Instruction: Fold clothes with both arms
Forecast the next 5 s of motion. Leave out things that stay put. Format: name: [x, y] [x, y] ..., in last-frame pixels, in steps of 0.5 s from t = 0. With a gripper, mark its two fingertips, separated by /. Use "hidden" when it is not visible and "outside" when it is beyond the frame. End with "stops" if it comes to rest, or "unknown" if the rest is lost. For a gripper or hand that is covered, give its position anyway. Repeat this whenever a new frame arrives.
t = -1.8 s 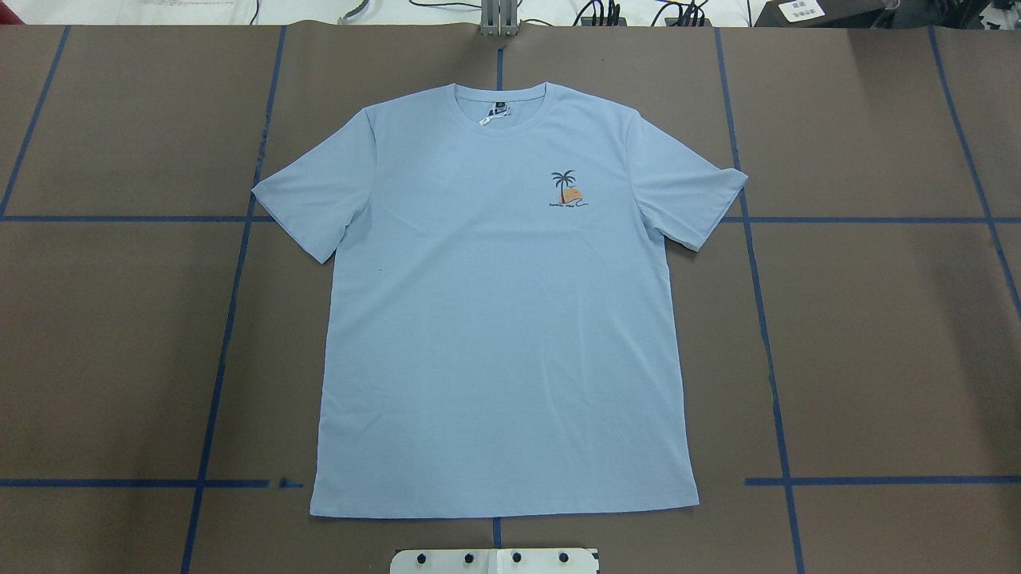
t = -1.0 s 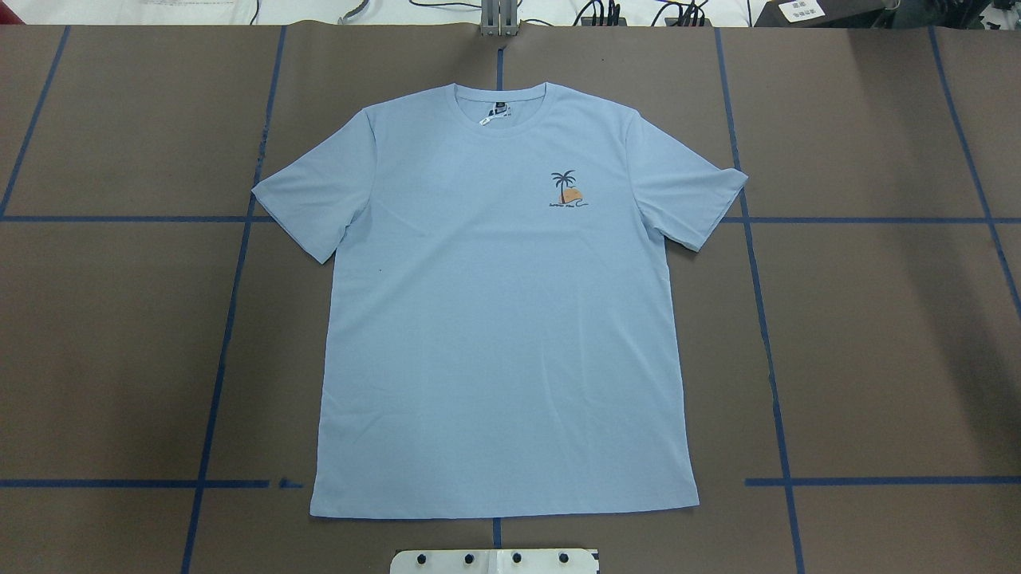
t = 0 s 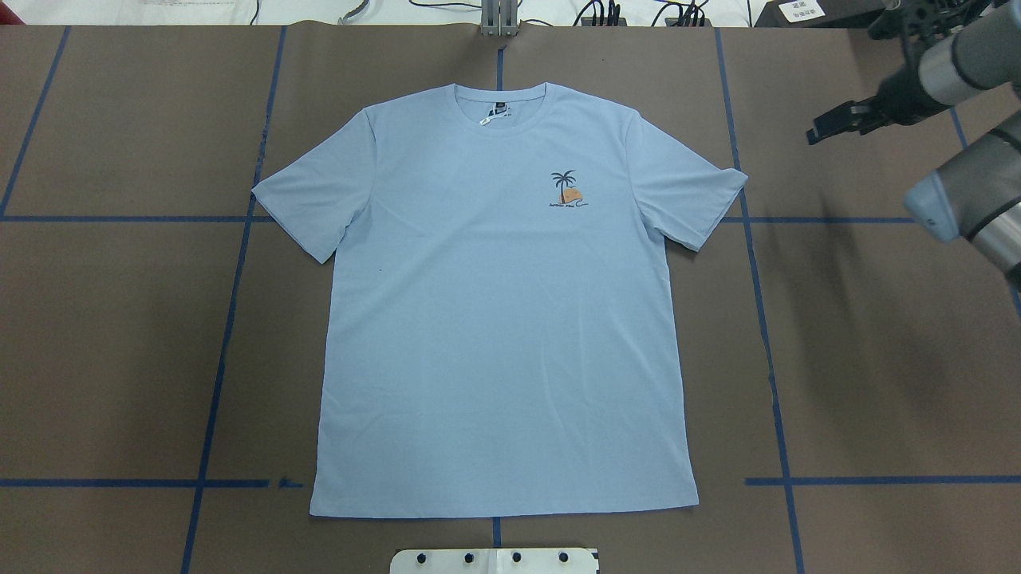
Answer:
robot's right gripper: [749, 149]/[796, 145] [709, 179]/[753, 175] [711, 187]/[749, 184] [724, 182]/[734, 181] [704, 168]/[705, 168] [587, 188]/[588, 187] [537, 168]/[556, 168] [544, 137]/[595, 136] [584, 125]/[636, 121] [594, 113]/[640, 108] [621, 105]/[633, 103]

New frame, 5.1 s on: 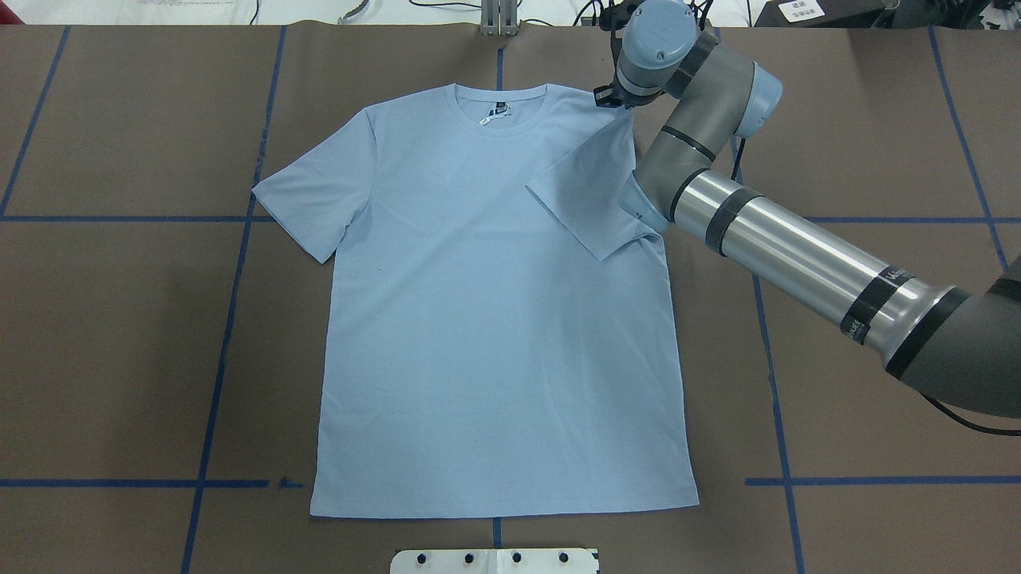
light blue T-shirt: [490, 306] [504, 295] stops
robot's left gripper: outside outside outside [51, 74]/[110, 82] [218, 124]/[272, 123] [258, 137]/[306, 137] [276, 154]/[320, 154] [274, 157]/[316, 159] [273, 160]/[314, 161] [274, 162]/[311, 163] [287, 163]/[302, 163]
robot's right gripper: [627, 105]/[632, 104] [651, 98]/[652, 98] [644, 88]/[656, 84] [628, 70]/[676, 62] [679, 100]/[742, 97] [687, 110]/[751, 107] stops

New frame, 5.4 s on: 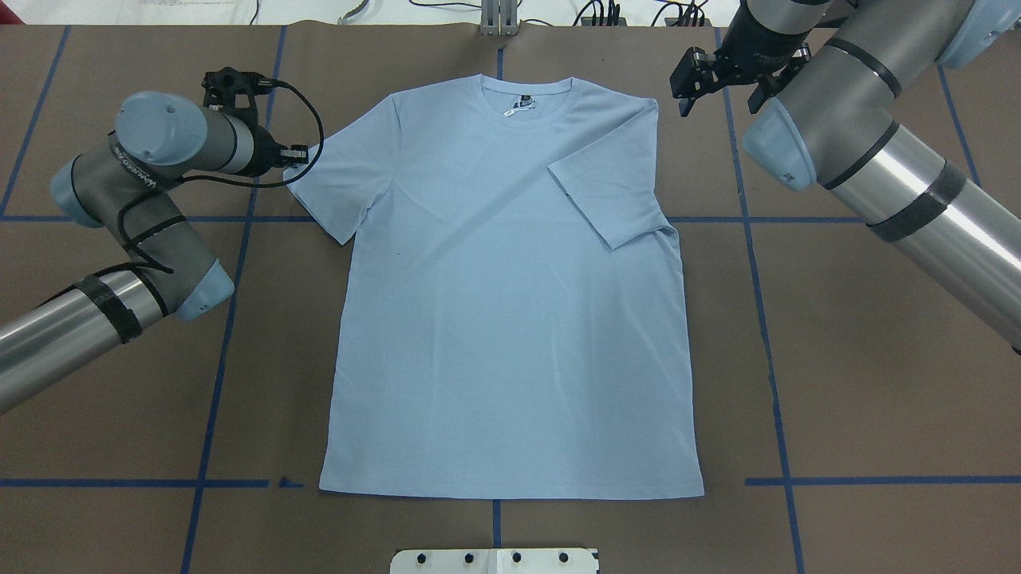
robot's left gripper: [294, 162]/[295, 162] [281, 155]/[281, 155] [266, 144]/[267, 144] [293, 146]/[294, 146] [407, 169]/[407, 169] [440, 151]/[441, 151] [454, 139]/[455, 139] [449, 131]/[452, 130] [404, 138]/[451, 128] [340, 171]/[395, 166] [251, 217]/[315, 217]
robot's right gripper: [684, 113]/[747, 110] [681, 112]/[745, 109] [680, 113]/[743, 110] [680, 115]/[744, 112] [683, 117]/[746, 114] [684, 118]/[747, 115] [684, 118]/[747, 115] [684, 119]/[746, 115] [678, 122]/[740, 119] [664, 180]/[728, 181] [674, 295]/[739, 296]

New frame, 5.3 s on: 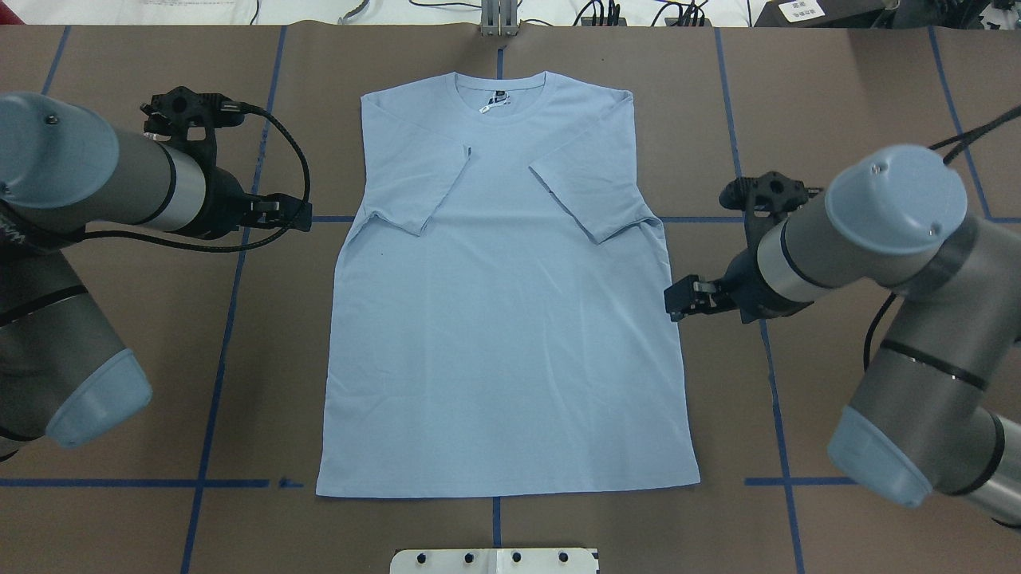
robot's left gripper: [236, 224]/[302, 225] [239, 224]/[305, 226] [240, 224]/[306, 226] [241, 224]/[307, 225] [242, 224]/[308, 225] [245, 225]/[311, 226] [261, 274]/[327, 269] [296, 405]/[361, 390] [296, 468]/[358, 452] [300, 497]/[359, 481] [302, 495]/[356, 480]
robot's right gripper: [673, 352]/[736, 354] [662, 427]/[724, 428] [658, 456]/[720, 455] [654, 470]/[715, 470] [663, 474]/[698, 474] [679, 472]/[681, 472] [667, 469]/[669, 469] [662, 455]/[664, 455] [663, 442]/[665, 442] stops

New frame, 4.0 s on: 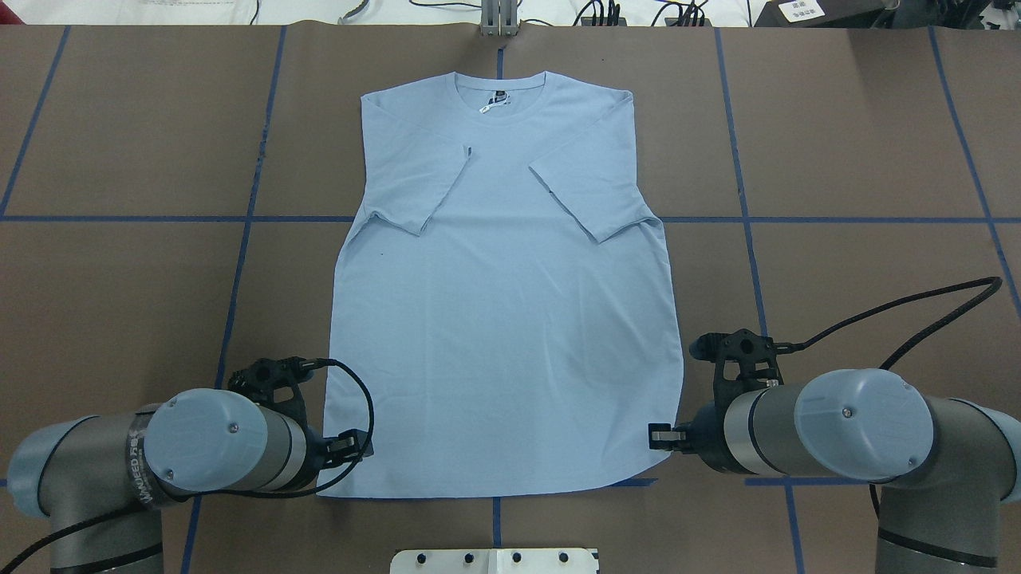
light blue T-shirt: [503, 293] [503, 293] [503, 293] [503, 293] [503, 293] [502, 298] [508, 340] [513, 375] [512, 372] [514, 312] [505, 284]
robot's left gripper: [295, 466]/[358, 449] [300, 497]/[359, 480] [302, 495]/[356, 480] [317, 491]/[343, 484] [332, 488]/[337, 487] [332, 493]/[334, 492] [325, 548]/[327, 548] outside [329, 545]/[332, 544] [336, 395]/[338, 394] [321, 270]/[323, 269]
robot's right gripper: [663, 442]/[665, 442] [663, 437]/[665, 437] [663, 437]/[665, 437] [663, 436]/[665, 436] [663, 435]/[666, 435] [669, 449]/[671, 449] [700, 523]/[702, 523] outside [706, 474]/[708, 474] [682, 316]/[684, 317] [661, 204]/[662, 204]

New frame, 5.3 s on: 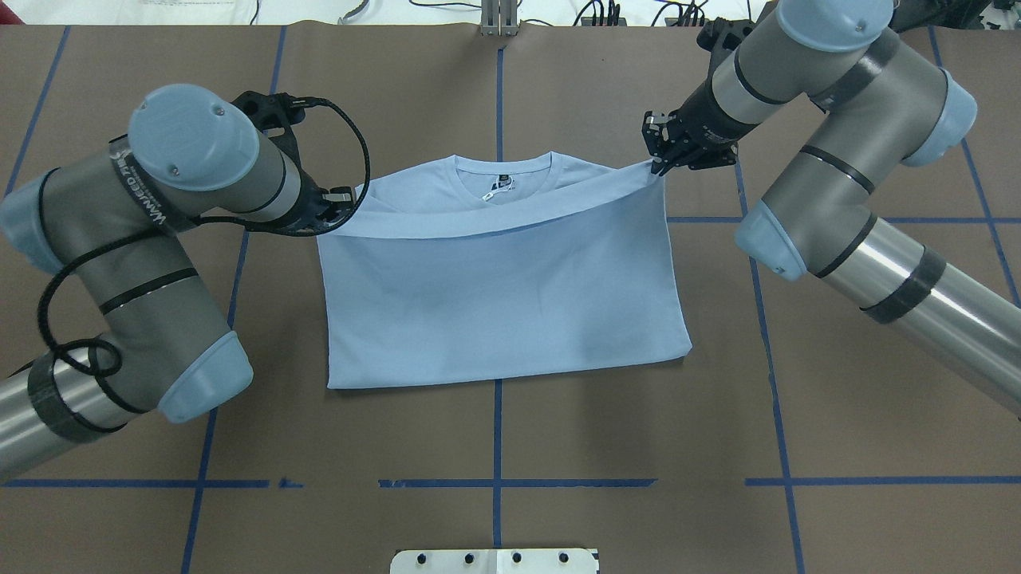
robot's left gripper: [321, 226]/[323, 225] [330, 188]/[331, 188] [341, 176]/[343, 176] [345, 171]/[347, 170] [346, 172]/[348, 171] [323, 174]/[371, 163] [317, 168]/[376, 153] [305, 175]/[366, 159] stops
robot's right gripper: [655, 171]/[657, 171] [649, 146]/[651, 147] [652, 148]/[654, 149] [651, 150]/[653, 151] [643, 153]/[653, 156] [630, 148]/[675, 159] [629, 235]/[685, 244] [626, 304]/[683, 311] [640, 318]/[697, 325] [651, 326]/[691, 331] [669, 334]/[671, 335]

